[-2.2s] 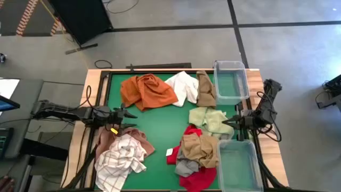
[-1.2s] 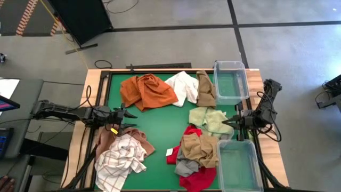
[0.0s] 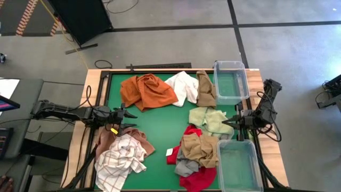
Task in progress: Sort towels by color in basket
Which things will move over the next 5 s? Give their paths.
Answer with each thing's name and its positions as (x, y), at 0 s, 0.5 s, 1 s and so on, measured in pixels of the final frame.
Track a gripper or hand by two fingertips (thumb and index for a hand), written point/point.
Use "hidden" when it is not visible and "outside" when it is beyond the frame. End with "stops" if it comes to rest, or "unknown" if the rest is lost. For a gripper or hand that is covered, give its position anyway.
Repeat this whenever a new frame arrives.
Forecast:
human hand: (1, 180)/(5, 176) (1, 180)/(5, 176) (1, 180)/(5, 176) (1, 180)/(5, 176) (0, 183)/(3, 178) (0, 188)/(2, 180) outside outside outside outside outside

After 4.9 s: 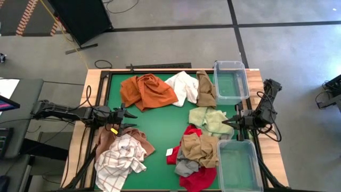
robot's right gripper: (222, 122)/(222, 121) (222, 122)/(222, 121) (222, 122)/(222, 121) (222, 122)/(222, 121) (223, 121)/(223, 120) (223, 121)/(223, 120) (224, 120)/(224, 119) (228, 114)/(227, 112) (223, 117)/(222, 108) (200, 115)/(201, 105) (178, 110)/(180, 101)

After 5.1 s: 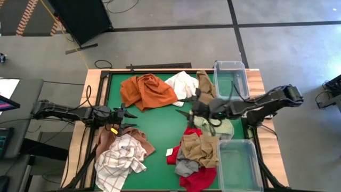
orange towel: (156, 91) (156, 91) (156, 91) (156, 91) (156, 92) (157, 93) (160, 100) (167, 113) (172, 126) (170, 124) (170, 123)
rust brown towel: (136, 92) (136, 92) (136, 92) (136, 92) (137, 93) (139, 95) (142, 101) (147, 108) (152, 111) stops
robot's right gripper: (174, 108)/(177, 99) (161, 104)/(164, 96) (156, 100)/(159, 93) (158, 99)/(161, 93) (161, 100)/(163, 95) (167, 100)/(167, 100) (166, 101)/(166, 101) (172, 97)/(172, 97) (165, 105)/(165, 105) (171, 117)/(171, 115) (173, 124)/(174, 112)

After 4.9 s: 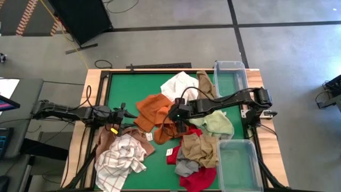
orange towel: (170, 124) (170, 121) (170, 120) (169, 120) (173, 108) (194, 82) (221, 68) (227, 77) (227, 86) stops
robot's right gripper: (173, 122)/(173, 112) (175, 126)/(176, 113) (176, 125)/(178, 113) (173, 123)/(174, 120) (178, 110)/(178, 110) (206, 81)/(206, 80) (232, 68)/(233, 68) (232, 81)/(233, 81) (228, 89)/(229, 88) (228, 87)/(232, 84) (228, 85)/(234, 81)

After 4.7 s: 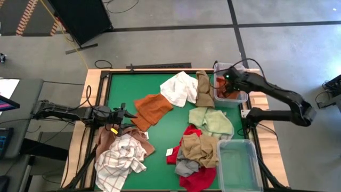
robot's left gripper: (138, 119)/(137, 125) (138, 119)/(137, 125) (138, 119)/(137, 125) (138, 119)/(137, 125) (138, 119)/(137, 125) (138, 119)/(137, 125) (138, 119)/(137, 125) (138, 116)/(138, 122) (138, 115)/(138, 121) (141, 116)/(141, 123) (145, 121)/(144, 128)
robot's right gripper: (228, 86)/(234, 82) (225, 84)/(231, 80) (204, 92)/(207, 85) (190, 102)/(192, 95) (185, 105)/(187, 98) (185, 102)/(187, 95) (182, 107)/(183, 100) (183, 128)/(183, 120) (190, 140)/(189, 132) (191, 139)/(190, 129) (197, 149)/(195, 138)

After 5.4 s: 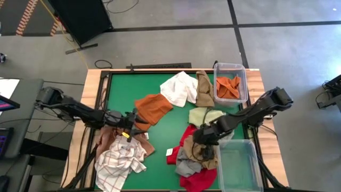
tan towel: (201, 150) (202, 151) (199, 140) (205, 106) (212, 73) (224, 78) (230, 82) (231, 85) (230, 87) (228, 90) (227, 90)
robot's right gripper: (200, 154)/(200, 144) (200, 151)/(199, 147) (196, 134)/(196, 133) (204, 98)/(204, 97) (214, 71)/(214, 71) (227, 63)/(227, 63) (229, 69)/(230, 68) (228, 71)/(229, 70) (226, 77)/(227, 76) (226, 87)/(227, 87) (226, 89)/(228, 87)

